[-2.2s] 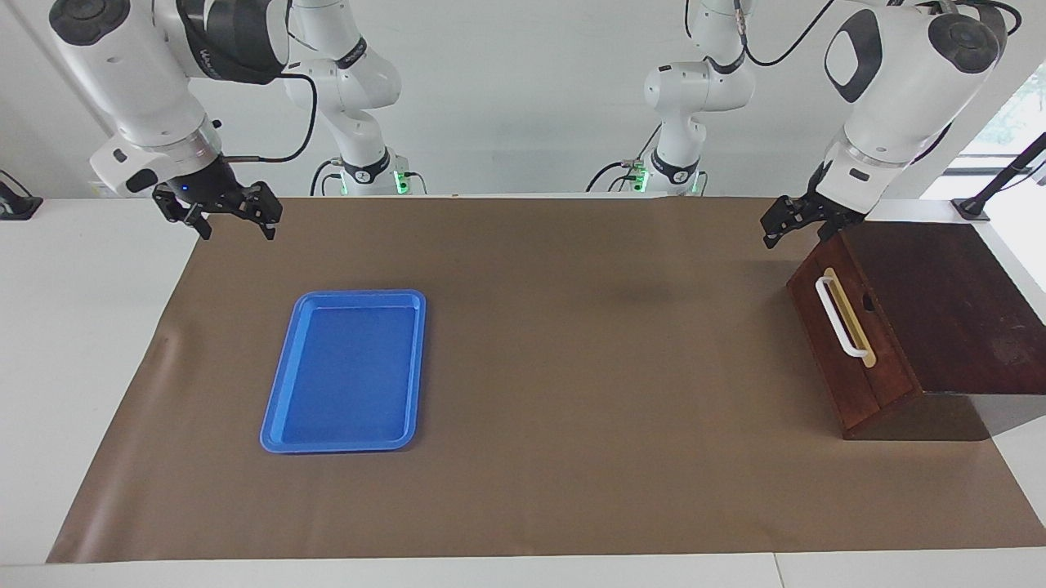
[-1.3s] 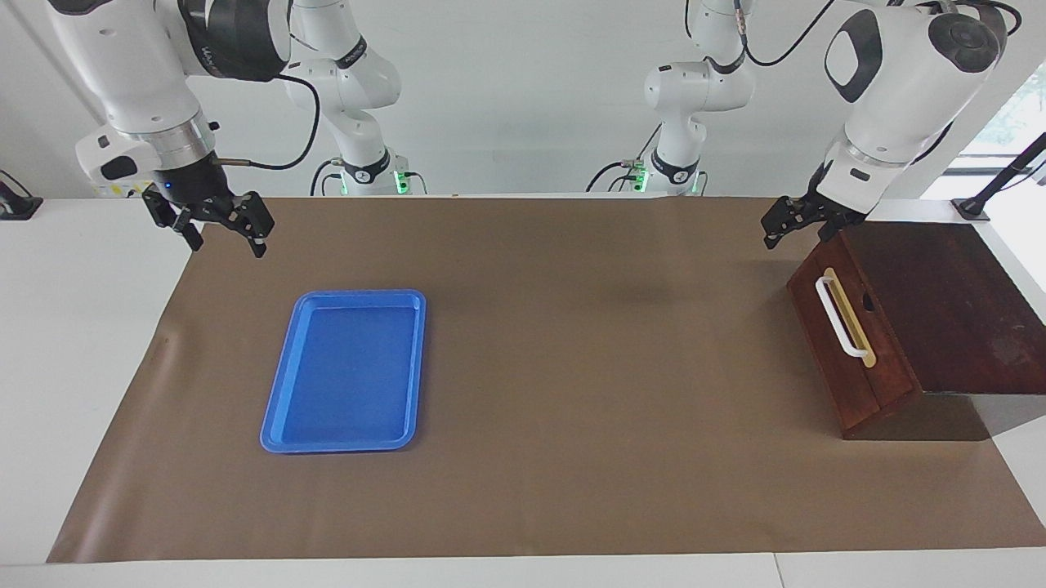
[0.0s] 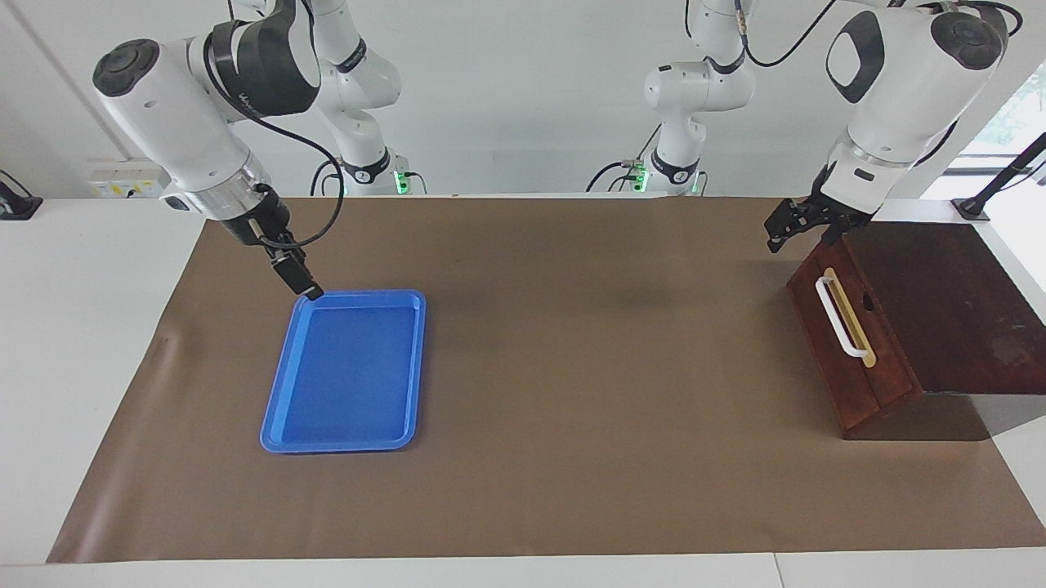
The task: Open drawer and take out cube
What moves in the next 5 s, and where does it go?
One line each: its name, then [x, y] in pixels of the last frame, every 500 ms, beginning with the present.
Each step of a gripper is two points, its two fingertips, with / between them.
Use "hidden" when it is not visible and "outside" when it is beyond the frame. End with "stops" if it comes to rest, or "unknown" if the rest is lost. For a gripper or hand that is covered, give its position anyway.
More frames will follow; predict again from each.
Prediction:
yellow cube: hidden hidden hidden hidden hidden hidden [842, 309] [819, 309] stops
wooden drawer with white handle: [914, 325] [914, 325] [914, 325] [914, 325] [907, 325] [895, 325] [850, 324] [825, 324] stops
robot's left gripper: [775, 248]/[826, 241] [792, 273]/[847, 263] [784, 316]/[841, 307] [805, 339]/[861, 331] [794, 342]/[848, 335] [771, 345]/[825, 340] [718, 344]/[769, 339] [701, 341]/[752, 337] [699, 337]/[751, 331] [718, 318]/[767, 301] [824, 326]/[841, 286]
robot's right gripper: [301, 260]/[317, 295] [313, 257]/[327, 293] [315, 251]/[331, 288] [321, 253]/[332, 290] [343, 259]/[348, 300] [389, 284]/[393, 328] [419, 286]/[425, 328] [438, 295]/[444, 338] [460, 292]/[467, 335] [469, 292]/[476, 334] [469, 292]/[476, 334]

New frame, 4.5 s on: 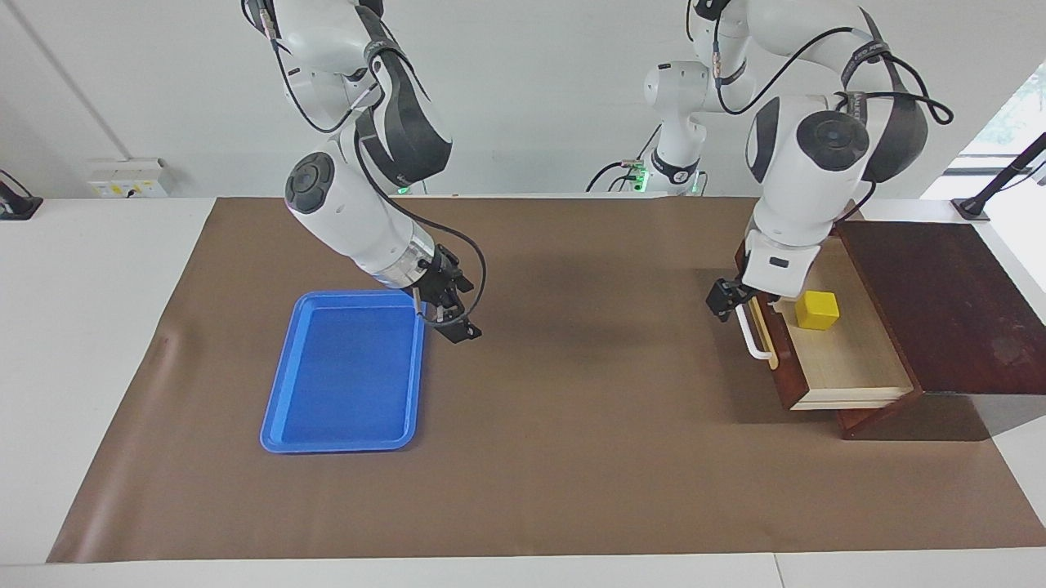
yellow cube: [817, 309] [817, 309] [817, 309] [817, 309] [816, 309] [817, 310] [817, 310] [820, 312] [799, 294] [695, 289] [612, 291]
robot's left gripper: [723, 318]/[771, 299] [830, 326]/[845, 285] [847, 333]/[846, 288] [842, 335]/[837, 291] [833, 334]/[824, 292] [838, 333]/[826, 290] [838, 332]/[825, 293] [840, 328]/[830, 303] [812, 310]/[802, 282] [699, 306]/[684, 279] [625, 301]/[609, 277]

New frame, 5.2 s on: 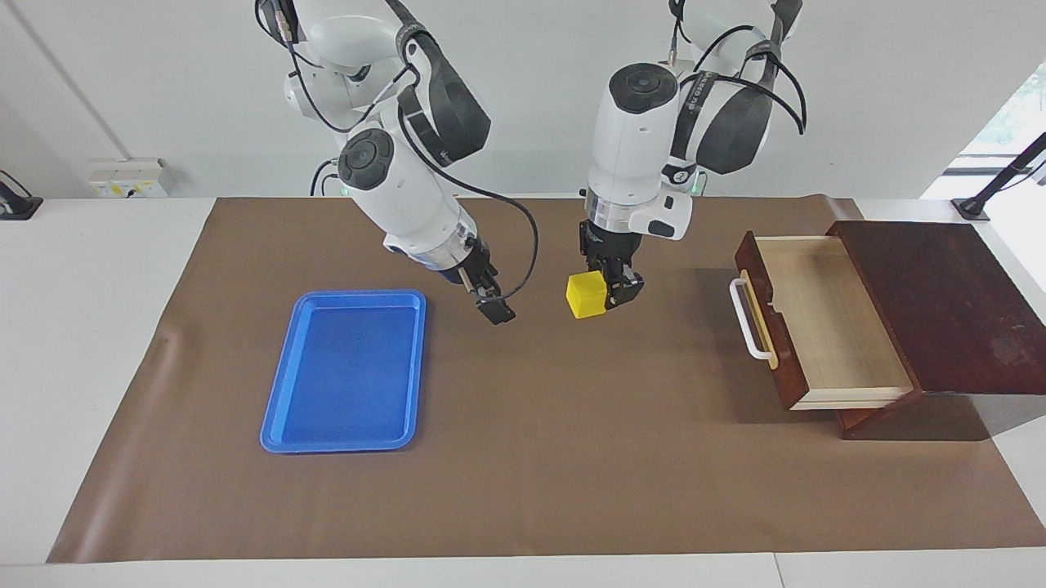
robot's right gripper: [493, 278]/[509, 317] [524, 293]/[541, 333] [549, 284]/[567, 323] [545, 282]/[563, 322] [543, 276]/[561, 316] [545, 272]/[562, 313] [538, 277]/[557, 317] [539, 280]/[555, 322] [540, 282]/[557, 324] [554, 281]/[570, 324] [561, 278]/[577, 321]

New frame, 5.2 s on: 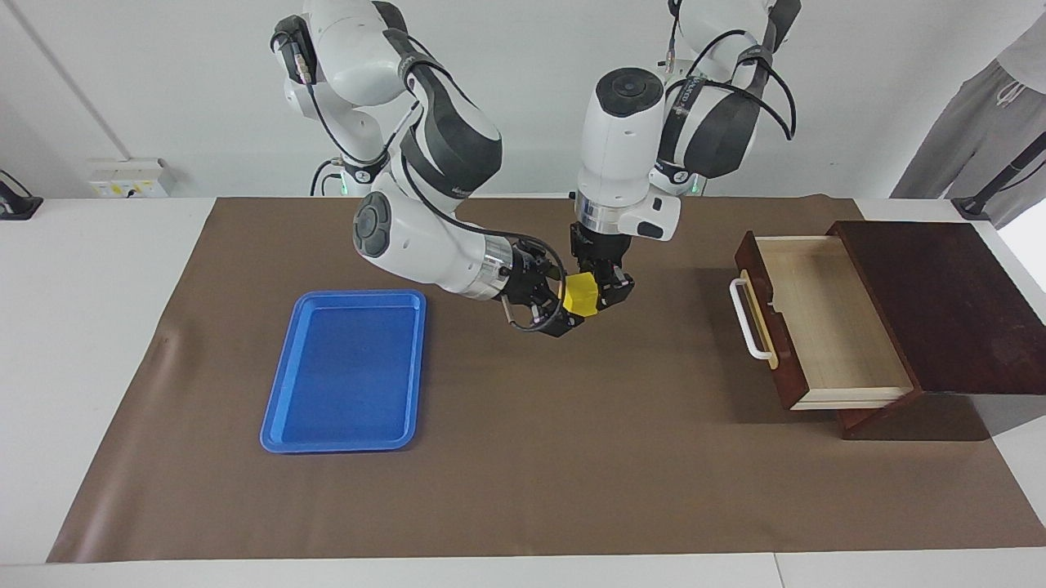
yellow cube: [579, 294] [579, 294] [582, 297] [583, 299] [570, 308] [468, 360] [391, 364] [367, 353] [352, 353] stops
wooden drawer with white handle: [824, 325] [824, 325] [824, 325] [824, 325] [824, 325] [824, 325] [824, 325] [824, 325] [854, 325] [892, 325] [914, 325]
robot's left gripper: [603, 307]/[586, 285] [603, 308]/[587, 285] [606, 309]/[589, 287] [612, 312]/[589, 281] [647, 325]/[623, 283] [699, 336]/[688, 291] [746, 343]/[735, 299] [770, 344]/[759, 300] [801, 344]/[789, 300] [859, 342]/[847, 299] [866, 340]/[855, 297]
robot's right gripper: [565, 278]/[580, 320] [573, 281]/[586, 316] [576, 285]/[587, 312] [576, 288]/[586, 315] [568, 295]/[576, 323] [465, 348]/[463, 380] [377, 355]/[371, 385] [366, 341]/[361, 368] [351, 342]/[346, 367] stops

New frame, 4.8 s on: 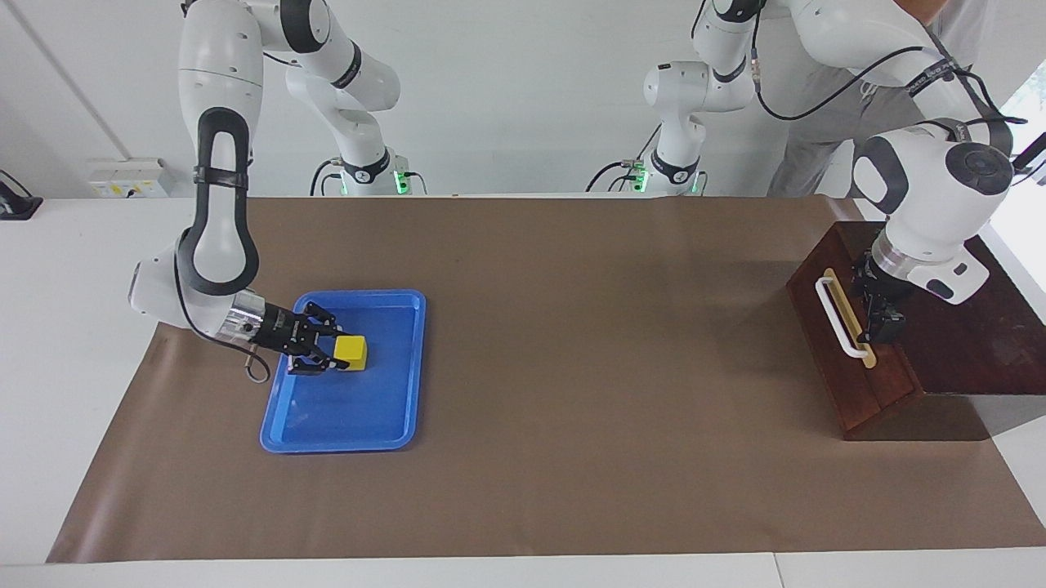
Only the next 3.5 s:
robot's left gripper: [866, 340]/[855, 297] [848, 340]/[843, 298] [797, 320]/[815, 282] [771, 261]/[814, 243] [744, 243]/[794, 234] [734, 231]/[786, 230] [741, 226]/[794, 225] [753, 222]/[806, 221]
robot's right gripper: [353, 342]/[349, 365] [355, 337]/[351, 367] [318, 315]/[319, 353] [273, 261]/[295, 293] [224, 228]/[274, 241] stops

